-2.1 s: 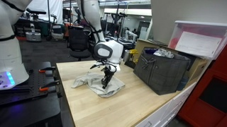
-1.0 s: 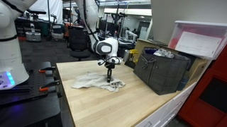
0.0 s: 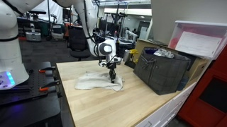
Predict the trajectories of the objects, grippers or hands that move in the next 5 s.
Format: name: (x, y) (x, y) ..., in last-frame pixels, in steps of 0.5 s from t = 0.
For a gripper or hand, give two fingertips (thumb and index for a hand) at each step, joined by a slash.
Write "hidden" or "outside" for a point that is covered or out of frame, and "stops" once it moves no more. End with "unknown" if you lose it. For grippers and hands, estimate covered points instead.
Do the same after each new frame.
printed cloth towel: (100, 81) (104, 84) (103, 82) (101, 80) (101, 80) (101, 80) (101, 80) (101, 80) (103, 81) (107, 85) (109, 86)
gripper: (113, 83)/(113, 83) (120, 88)/(119, 88) (110, 78)/(109, 76) (105, 71)/(104, 68) (106, 73)/(106, 70) (107, 80)/(110, 76) (109, 81)/(111, 79) (111, 82)/(111, 82) (113, 85)/(113, 85) (119, 90)/(119, 90) (125, 88)/(126, 87)

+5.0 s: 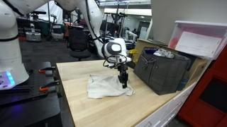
gripper: (125, 88)/(126, 87) (116, 86)/(119, 84) (110, 92)/(115, 88) (109, 96)/(113, 89) (108, 97)/(110, 89) (106, 96)/(107, 91) (107, 95)/(107, 94) (107, 96)/(107, 94) (108, 95)/(108, 94) (106, 91)/(106, 91) (103, 78)/(103, 78)

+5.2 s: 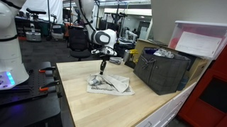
printed cloth towel: (109, 85) (108, 82) (107, 80) (105, 78) (103, 77) stops
human hand: outside outside (28, 34)/(34, 35) (28, 33)/(35, 34) (27, 32)/(34, 32) (28, 41)/(35, 41) (32, 44)/(39, 43) (31, 47)/(38, 46) (30, 46)/(37, 45) (34, 40)/(41, 39) (38, 38)/(45, 35)
gripper: (102, 74)/(102, 74) (98, 69)/(98, 69) (95, 61)/(95, 61) (88, 56)/(88, 56) (86, 54)/(85, 52) (96, 58)/(92, 55) (98, 65)/(95, 62) (100, 65)/(98, 62) (100, 66)/(99, 65) (100, 64)/(100, 63) (101, 58)/(100, 58)

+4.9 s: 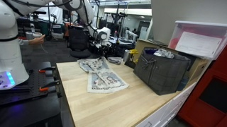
gripper: (100, 59)/(100, 59) (103, 58)/(101, 56) (99, 63)/(97, 61) (89, 64)/(88, 61) (81, 66)/(81, 62) (81, 65)/(80, 62) stops

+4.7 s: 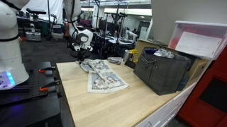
printed cloth towel: (103, 77) (103, 77) (102, 77) (101, 76) (98, 76) stops
gripper: (80, 64)/(79, 61) (80, 64)/(79, 63) (77, 64)/(77, 64) (73, 61)/(73, 61) (69, 55)/(69, 55) (78, 57)/(76, 55) (90, 65)/(89, 62) (96, 76)/(98, 73) (102, 81)/(108, 78) (105, 85)/(113, 82) (110, 87)/(114, 85)

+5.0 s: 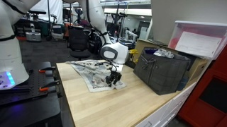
printed cloth towel: (98, 75) (99, 77) (103, 82) (104, 83) (104, 84) (104, 84) (104, 84) (105, 85) (104, 87) stops
gripper: (110, 87)/(114, 85) (113, 90)/(114, 90) (117, 99)/(119, 98) (118, 99)/(122, 97) (110, 96)/(119, 93) (104, 93)/(113, 90) (95, 99)/(103, 97) (98, 98)/(98, 98) (91, 105)/(91, 105) (89, 104)/(95, 101) (93, 86)/(97, 82)

